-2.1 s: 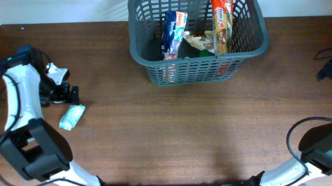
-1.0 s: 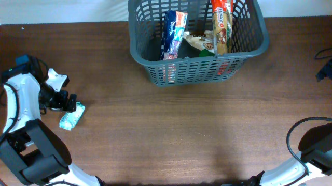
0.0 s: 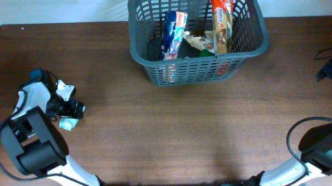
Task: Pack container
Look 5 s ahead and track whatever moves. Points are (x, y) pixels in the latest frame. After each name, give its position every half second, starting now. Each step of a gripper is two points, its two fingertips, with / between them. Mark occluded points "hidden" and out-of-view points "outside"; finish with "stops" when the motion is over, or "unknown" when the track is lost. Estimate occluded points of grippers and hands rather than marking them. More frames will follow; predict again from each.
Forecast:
small teal packet: (72, 116) (72, 116) (72, 116) (72, 116) (71, 116) (69, 116) (69, 106) hidden hidden (178, 28) (180, 50)
robot's left gripper: (61, 116)/(83, 118) (66, 111)/(88, 113) (66, 114)/(88, 115) (59, 117)/(82, 117) (59, 116)/(82, 116) (64, 117)/(82, 117) (72, 110)/(73, 110) outside outside (176, 29)/(177, 29) (167, 18)/(190, 28)

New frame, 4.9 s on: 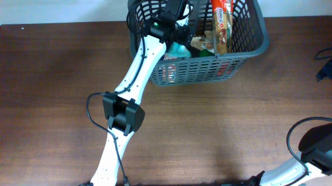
small teal packet: (178, 46) (184, 67) stops
robot's left gripper: (169, 22)/(191, 32) outside outside outside/(48, 26) outside/(51, 25) outside/(52, 25) outside/(51, 28) (9, 42)/(62, 38) (51, 98)/(91, 97) (79, 115)/(108, 112) (88, 123)/(115, 120)

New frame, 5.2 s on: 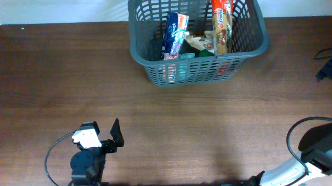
robot's right gripper: (319, 81)/outside (319, 81)/outside (319, 81)/outside (319, 81)/outside (319, 81)/outside (319, 81)/outside (319, 81)/outside (324, 72)/outside outside (308, 9)/outside (278, 60)/(311, 68)

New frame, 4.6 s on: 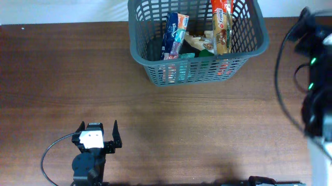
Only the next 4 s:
robot's right gripper: (300, 16)/outside (276, 68)/(308, 76) (266, 94)/(294, 101) (261, 101)/(288, 107) (254, 104)/(280, 108) (247, 106)/(273, 109) (241, 110)/(266, 111) stops

